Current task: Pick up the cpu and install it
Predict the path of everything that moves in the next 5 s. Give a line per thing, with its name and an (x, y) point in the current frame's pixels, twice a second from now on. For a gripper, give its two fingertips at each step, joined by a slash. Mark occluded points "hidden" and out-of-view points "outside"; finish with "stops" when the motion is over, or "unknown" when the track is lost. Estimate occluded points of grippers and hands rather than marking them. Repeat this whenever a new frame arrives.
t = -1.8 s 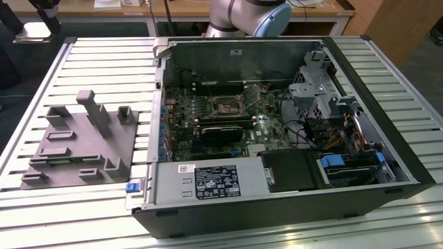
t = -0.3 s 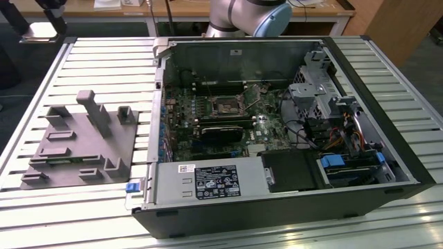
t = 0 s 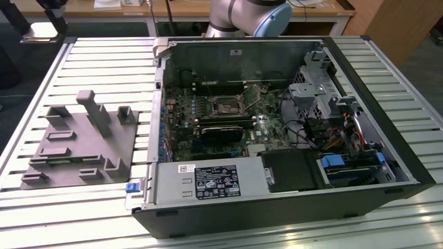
silver cpu chip: (40, 32) (42, 32) (43, 32) (44, 32) (46, 32) (47, 32) (49, 32) (50, 32) (51, 32) stops
gripper: (66, 66)/(35, 69) (67, 66)/(36, 69) (68, 66)/(37, 69) (69, 66)/(38, 68) (70, 66)/(40, 68) (72, 66)/(41, 68) (73, 65)/(42, 68) (74, 65)/(43, 68) (75, 65)/(45, 68) stops

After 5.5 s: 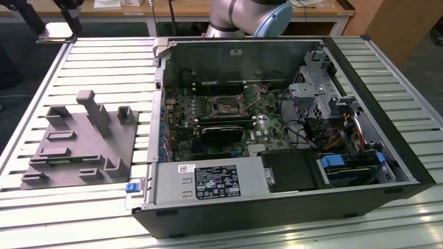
silver cpu chip: (55, 32) (57, 32) (58, 32) (59, 32) (61, 32) (62, 32) (64, 32) (65, 32) (69, 32) (72, 32) (75, 32)
gripper: (79, 65)/(49, 68) (80, 65)/(50, 68) (82, 65)/(51, 67) (83, 65)/(52, 67) (84, 65)/(54, 67) (85, 64)/(55, 67) (87, 64)/(56, 67) (88, 64)/(58, 67) (91, 64)/(61, 66) (94, 64)/(64, 66) (96, 64)/(66, 66)

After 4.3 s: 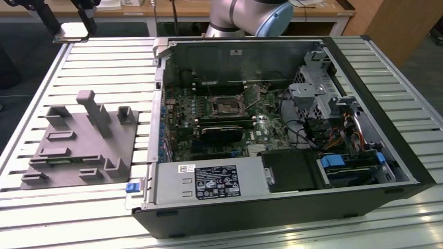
silver cpu chip: (71, 32) (74, 32) (76, 32) (78, 32) (80, 32) (83, 32) (85, 32) (88, 32) (90, 32) (93, 33) (96, 33)
gripper: (93, 64)/(63, 66) (96, 64)/(66, 66) (98, 64)/(68, 66) (100, 63)/(70, 66) (102, 63)/(72, 66) (104, 63)/(74, 66) (106, 63)/(76, 66) (108, 63)/(79, 65) (111, 63)/(81, 65) (113, 63)/(83, 65) (115, 62)/(85, 65)

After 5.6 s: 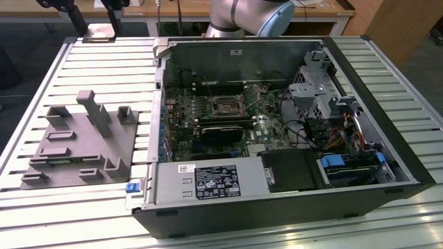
silver cpu chip: (99, 33) (104, 33) (110, 33) (115, 34) (131, 38) (147, 41) (163, 44) (174, 43) (185, 42) (197, 41) (209, 41)
gripper: (118, 62)/(89, 65) (123, 62)/(94, 64) (128, 62)/(98, 64) (132, 62)/(103, 65) (146, 64)/(118, 67) (161, 66)/(134, 68) (176, 66)/(150, 69) (186, 64)/(161, 66) (196, 61)/(171, 63) (206, 59)/(182, 62) (218, 58)/(195, 60)

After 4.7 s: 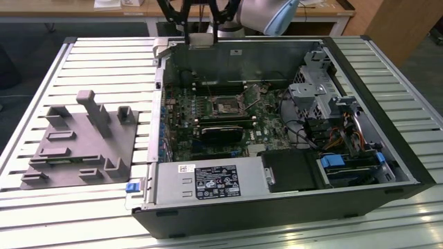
silver cpu chip: (201, 41) (213, 41) (225, 42) (236, 43) (245, 43) (251, 43) (251, 44) (249, 45) (248, 46) (246, 48) (246, 50)
gripper: (211, 59)/(187, 61) (222, 58)/(199, 60) (233, 57)/(211, 60) (244, 57)/(222, 59) (254, 57)/(233, 59) (261, 57)/(239, 59) (263, 57)/(241, 59) (263, 59)/(241, 60) (258, 60)/(236, 61) (256, 62)/(235, 62) (256, 65)/(235, 64)

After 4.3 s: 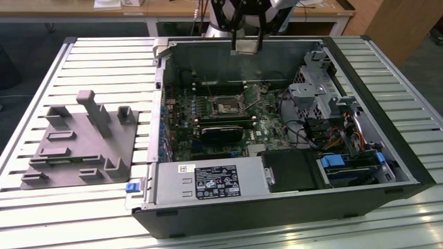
silver cpu chip: (246, 47) (246, 49) (245, 51) (245, 53) (244, 54) stops
gripper: (256, 61)/(234, 61) (256, 64)/(235, 63) (256, 67)/(235, 65) (256, 69)/(235, 66) (256, 70)/(235, 66) stops

